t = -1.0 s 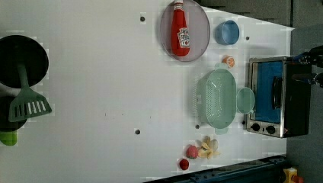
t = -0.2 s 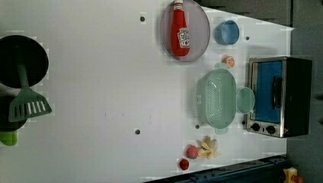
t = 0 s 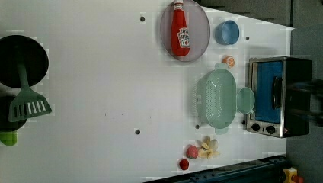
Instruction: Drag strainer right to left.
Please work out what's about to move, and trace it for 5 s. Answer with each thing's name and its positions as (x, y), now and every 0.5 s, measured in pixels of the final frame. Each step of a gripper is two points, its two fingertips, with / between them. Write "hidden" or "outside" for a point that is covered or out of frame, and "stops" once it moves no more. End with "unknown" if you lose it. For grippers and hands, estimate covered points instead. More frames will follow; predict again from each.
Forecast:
green strainer: (217, 99) (217, 99) (216, 98) (214, 98) (204, 98) (195, 98) (179, 99) (164, 100) (150, 99) (137, 98) (127, 96)
black robot gripper: (286, 86)/(287, 112) (214, 94)/(220, 114) (205, 89)/(207, 110) (203, 89)/(206, 109) (194, 89)/(196, 110) (184, 87)/(187, 108) (162, 87)/(165, 110) (148, 87)/(151, 112) (131, 84)/(133, 111) (116, 81)/(118, 109) (104, 82)/(106, 110)

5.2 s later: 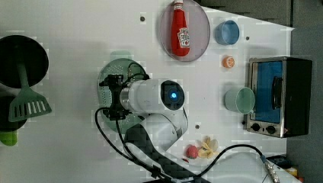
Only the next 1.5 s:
black robot gripper: (99, 84)/(101, 111) (143, 83)/(154, 110) outside outside

